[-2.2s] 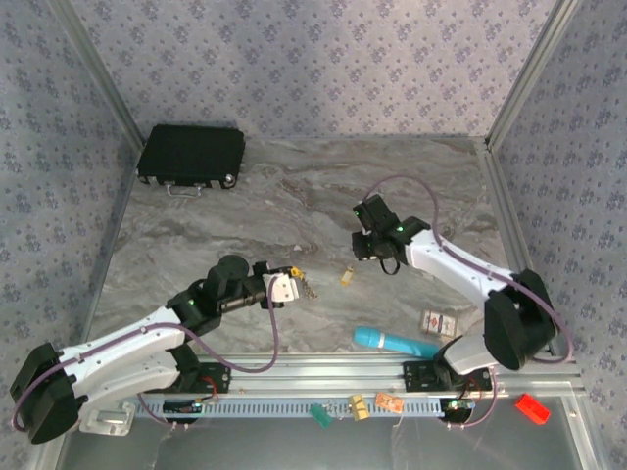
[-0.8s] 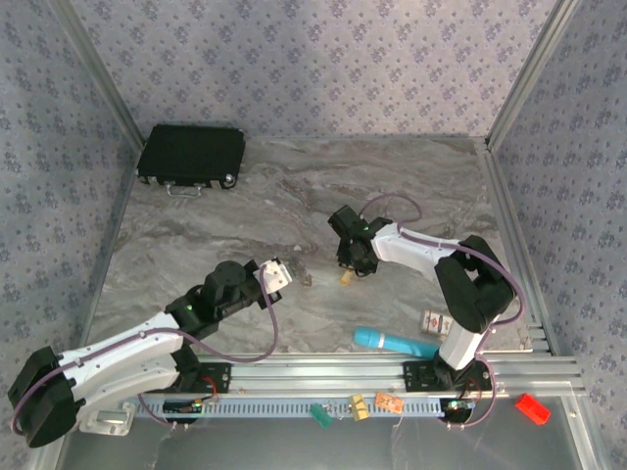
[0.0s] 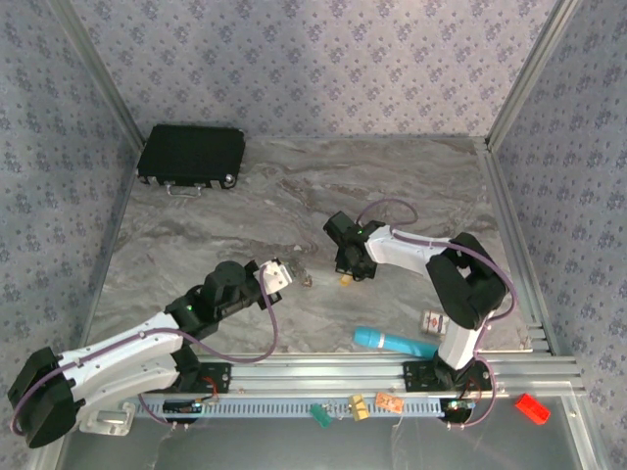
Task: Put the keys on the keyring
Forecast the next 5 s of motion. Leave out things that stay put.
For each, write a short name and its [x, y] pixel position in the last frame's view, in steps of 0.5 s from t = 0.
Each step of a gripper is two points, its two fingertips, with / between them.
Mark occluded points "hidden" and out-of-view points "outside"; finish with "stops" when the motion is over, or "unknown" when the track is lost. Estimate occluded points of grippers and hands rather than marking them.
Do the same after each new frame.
metal keyring holder with rings: [300, 273] [300, 274] [298, 274] [297, 274] [303, 289] stops
key with yellow tag: [346, 278] [346, 278] [331, 278] [319, 277] [312, 280] [310, 282] [307, 282] [307, 282] [307, 284] stops
robot's left gripper: [291, 270]/[291, 270] [291, 270]/[291, 270] [290, 270]/[290, 270] [288, 268]/[288, 268] [295, 279]/[295, 279] stops
robot's right gripper: [351, 270]/[354, 271] [353, 271]/[353, 271] [335, 257]/[335, 257] [318, 276]/[318, 276] [311, 284]/[311, 283] [308, 288]/[308, 288] [306, 286]/[306, 285] [307, 283]/[307, 283] [307, 282]/[308, 282] [319, 272]/[327, 256] [311, 291]/[314, 274]

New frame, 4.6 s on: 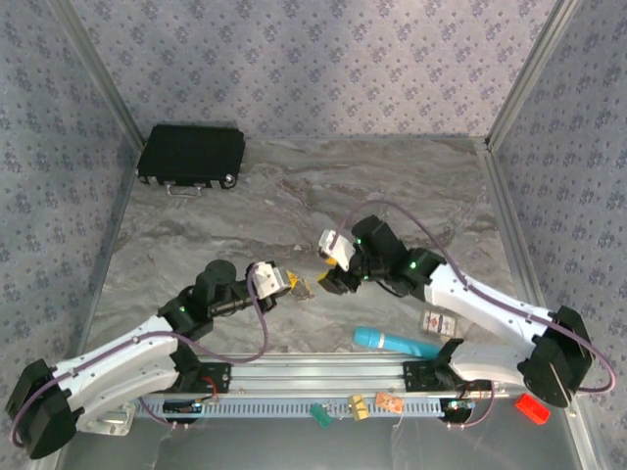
robot's right gripper: [319, 278]/[326, 262] [308, 293]/[311, 276] [305, 294]/[307, 283] [307, 288]/[308, 281] [308, 284]/[308, 283] [310, 282]/[310, 282] [308, 282]/[308, 282] [306, 280]/[306, 280] [310, 278]/[313, 266] [310, 283]/[311, 272] [307, 280]/[308, 273]

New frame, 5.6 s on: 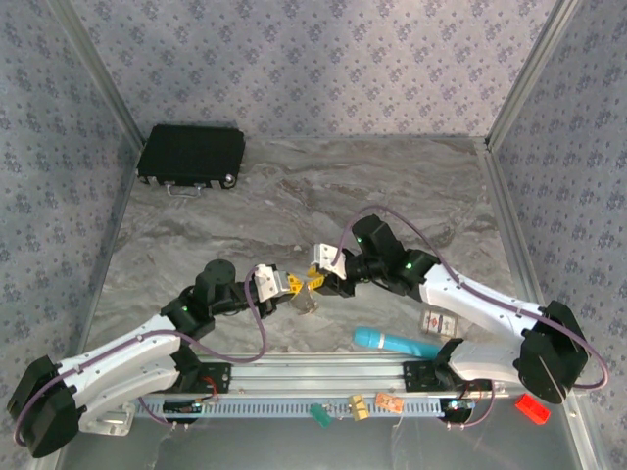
metal keyring holder with rings: [304, 300] [304, 300] [302, 299] [300, 297] [321, 285] [315, 279] stops
key with yellow tag: [311, 291] [309, 290] [308, 287] [308, 284] [320, 273] [320, 268] stops
robot's left gripper: [301, 285]/[301, 285] [302, 285]/[302, 285] [302, 285]/[302, 285] [296, 274]/[301, 287] [285, 245]/[288, 253] [308, 256]/[309, 262] [301, 254]/[303, 261] [306, 252]/[311, 263] [307, 251]/[314, 265] [307, 248]/[315, 264] [312, 255]/[316, 263]
robot's right gripper: [309, 285]/[309, 276] [307, 286]/[307, 278] [305, 286]/[305, 279] [306, 280]/[306, 279] [317, 265]/[317, 265] [322, 263]/[322, 263] stops

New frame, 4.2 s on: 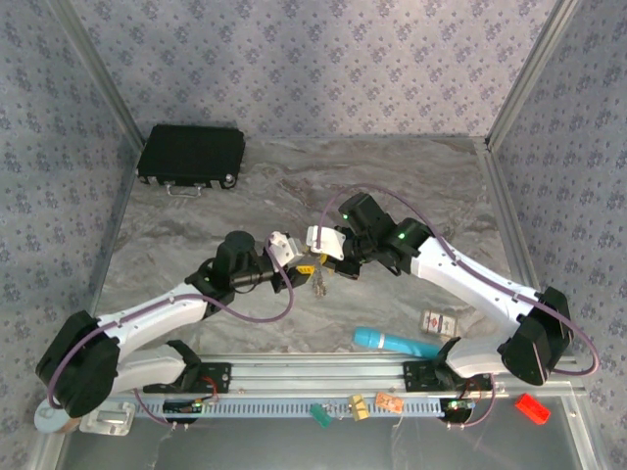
metal keyring holder with rings: [318, 279] [318, 280] [318, 280] [317, 281] [321, 283] [317, 283] [318, 283] [317, 286] [308, 289] [312, 287] [316, 284]
robot's left gripper: [307, 252]/[314, 267] [308, 247]/[316, 262] [314, 257]/[317, 263] [317, 264]/[317, 264] stops

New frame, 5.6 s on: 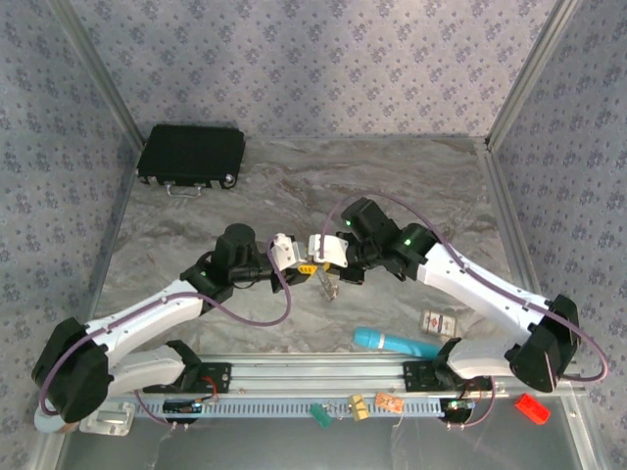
metal keyring holder with rings: [326, 283] [316, 281] [319, 281] [319, 281] [314, 282] [318, 282] [318, 283] [312, 286] [313, 287] [318, 286] [319, 287]

